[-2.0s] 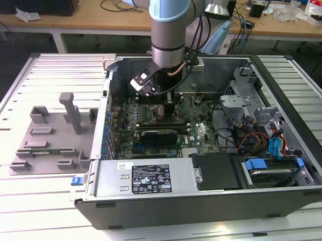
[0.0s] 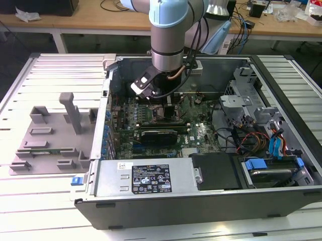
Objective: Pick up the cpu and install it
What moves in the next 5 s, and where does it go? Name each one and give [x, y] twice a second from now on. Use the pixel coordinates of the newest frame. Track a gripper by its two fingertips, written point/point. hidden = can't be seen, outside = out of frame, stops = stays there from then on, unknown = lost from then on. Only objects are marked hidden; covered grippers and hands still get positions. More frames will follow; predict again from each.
gripper: [168, 120]/[166, 109] [167, 120]/[166, 109] [167, 120]/[166, 109] [168, 120]/[166, 109] [167, 120]/[166, 110] [167, 120]/[166, 110] [168, 120]/[166, 108] [168, 120]/[166, 108] [168, 116]/[166, 104] [168, 116]/[166, 104] [168, 113]/[167, 109]

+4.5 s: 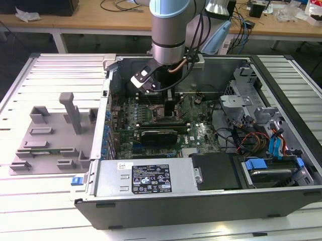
gripper: [168, 116]/[166, 104] [168, 113]/[167, 109] [167, 110]/[167, 110] stops

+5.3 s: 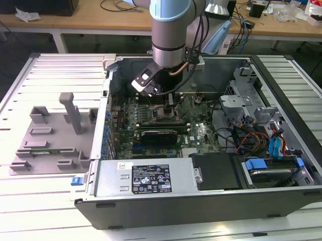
gripper: [167, 113]/[167, 112] [167, 113]/[167, 113] [167, 112]/[167, 112] [167, 109]/[167, 108] [168, 105]/[168, 104] stops

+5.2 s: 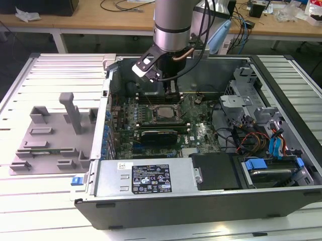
gripper: [168, 102]/[168, 102] [168, 100]/[168, 100] [169, 98]/[169, 98] [169, 96]/[169, 95] [169, 92]/[169, 92] [171, 92]/[171, 92] [173, 92]/[173, 92] [175, 92]/[175, 92] [179, 92]/[179, 92] [181, 92]/[181, 92] [185, 92]/[185, 91]

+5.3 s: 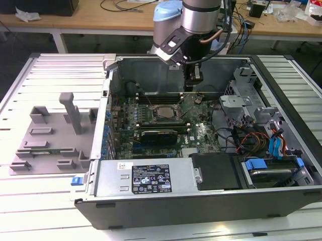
metal CPU socket load plate: [185, 105] [185, 105] [185, 105] [185, 105] [185, 105] [185, 105] [185, 105] [183, 104] [178, 104] [171, 108] [166, 112]
gripper: [188, 92]/[188, 91] [194, 91]/[193, 91] [198, 92]/[198, 92] [199, 93]/[199, 93] [198, 97]/[198, 97] [198, 101]/[198, 101] [197, 103]/[197, 103] [192, 103]/[192, 103] [184, 103]/[184, 103] [178, 103]/[178, 103] [177, 104]/[177, 104]

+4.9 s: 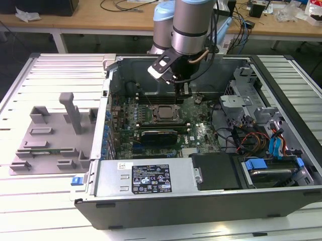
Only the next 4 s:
gripper: [178, 103]/[178, 103] [171, 105]/[171, 104] stops

